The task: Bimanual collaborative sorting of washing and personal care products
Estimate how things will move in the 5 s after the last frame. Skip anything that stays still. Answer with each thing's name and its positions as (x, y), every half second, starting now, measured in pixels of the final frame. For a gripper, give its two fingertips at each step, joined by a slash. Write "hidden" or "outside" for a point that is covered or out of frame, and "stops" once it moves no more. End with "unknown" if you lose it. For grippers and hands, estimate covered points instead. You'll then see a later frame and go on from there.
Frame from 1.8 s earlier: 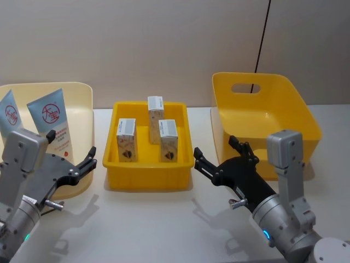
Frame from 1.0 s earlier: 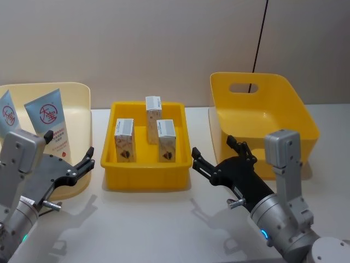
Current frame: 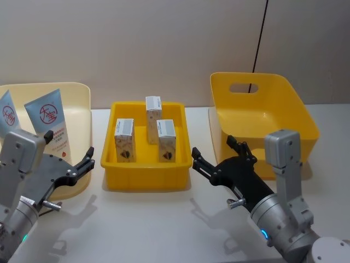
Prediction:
blue and white cleanser tube: (53, 128) (53, 128) (53, 128) (53, 128) (53, 128) (53, 128) (55, 128) (56, 128) (59, 128) (61, 125) (52, 108)
left gripper: (51, 132)/(92, 148) (50, 132)/(91, 148) (45, 127)/(86, 142) (36, 121)/(76, 135) (30, 123)/(68, 133) (26, 127)/(64, 134) (33, 124)/(70, 130) (39, 121)/(76, 126) (49, 120)/(75, 123) (56, 117)/(68, 117) (45, 98)/(58, 99)

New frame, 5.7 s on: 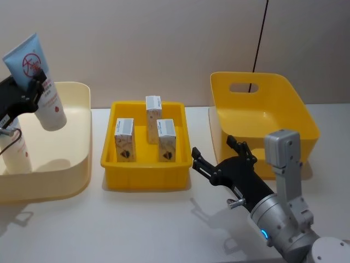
blue and white cleanser tube: (38, 83) (68, 86) (108, 95) (145, 110) (159, 115) (165, 117) stops
left gripper: (30, 72)/(43, 73) (61, 74)/(74, 77) (103, 83)/(115, 88) (141, 98)/(153, 103) (155, 103)/(167, 109) (161, 105)/(173, 111) stops
right gripper: (195, 150)/(230, 138) (195, 150)/(230, 138) (195, 150)/(230, 138) (195, 150)/(230, 138) (196, 153)/(230, 140) (202, 162)/(232, 144) (200, 159)/(227, 138) (184, 154)/(212, 130) (166, 158)/(194, 130) (156, 160)/(184, 131) (156, 158)/(184, 130)

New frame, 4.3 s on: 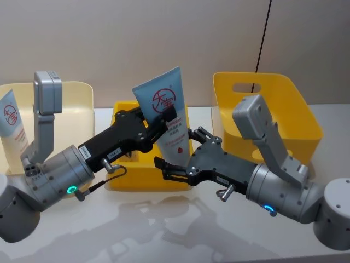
blue and white cleanser tube: (166, 118) (166, 118) (165, 118) (164, 118) (163, 118) (163, 119) (163, 120) (170, 118) (207, 106) (256, 84) (282, 71)
left gripper: (162, 105)/(174, 112) (162, 105)/(174, 112) (161, 105)/(173, 112) (160, 105)/(172, 112) (160, 105)/(172, 112) (159, 104)/(172, 112) (156, 101)/(176, 114) (155, 97)/(181, 118) stops
right gripper: (156, 161)/(184, 132) (156, 158)/(184, 130) (154, 157)/(182, 130) (152, 157)/(181, 129) (152, 154)/(177, 132) (154, 151)/(173, 135) (155, 151)/(172, 136) (161, 147)/(179, 134) (195, 133)/(215, 122) (241, 108)/(263, 102) (266, 94)/(289, 91)

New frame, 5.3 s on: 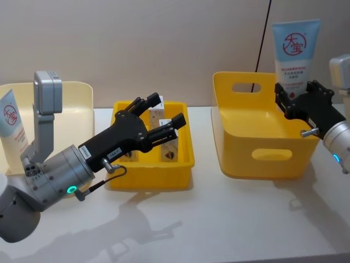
blue and white cleanser tube: (294, 65) (284, 76) (280, 93) (277, 110) (273, 127) (277, 128) (281, 129) stops
left gripper: (157, 97)/(183, 118) (157, 97)/(183, 118) (157, 97)/(182, 118) (156, 97)/(181, 118) (155, 97)/(180, 118) (155, 97)/(180, 118) (155, 97)/(180, 118) (154, 98)/(179, 119) (135, 110)/(164, 130) (110, 121)/(143, 139) (84, 128)/(120, 146)
right gripper: (278, 87)/(301, 85) (270, 98)/(293, 96) (263, 103)/(293, 100) (257, 109)/(294, 103) (250, 115)/(295, 107) (261, 108)/(304, 99) (272, 101)/(312, 92) (274, 99)/(314, 89) (228, 128)/(265, 118) (197, 148)/(233, 137) (196, 150)/(231, 138)

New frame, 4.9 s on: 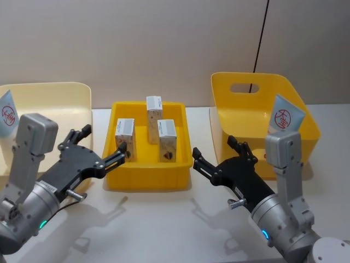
small beige carton with white top: (168, 141) (168, 141) (168, 141) (168, 141) (168, 141) (168, 141) (168, 141) (168, 141) (167, 140) (168, 131) (170, 117)
left gripper: (89, 127)/(124, 145) (63, 131)/(102, 147) (54, 132)/(95, 148) (54, 132)/(95, 148) stops
right gripper: (195, 150)/(230, 138) (197, 150)/(232, 138) (191, 146)/(225, 134) (178, 141)/(211, 128) (164, 139)/(198, 125) (156, 138)/(190, 126) (150, 138)/(184, 126) (147, 135)/(180, 124) (153, 132)/(175, 124) (157, 121)/(175, 116) (160, 105)/(179, 100)

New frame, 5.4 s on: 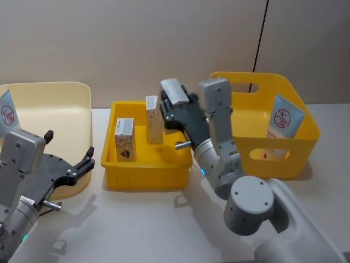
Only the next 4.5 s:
small beige carton with white top: (172, 105) (207, 69) (241, 62) (253, 78) (249, 96) (245, 113) (242, 129) (241, 137) (241, 141) (241, 141)
right gripper: (163, 92)/(182, 88) (198, 58)/(219, 53) (236, 49)/(259, 46) (250, 64)/(272, 61) (242, 81)/(264, 79) (236, 94)/(261, 91) (230, 106)/(261, 103) (225, 106)/(260, 102) (217, 102)/(255, 96) (208, 96)/(246, 89)

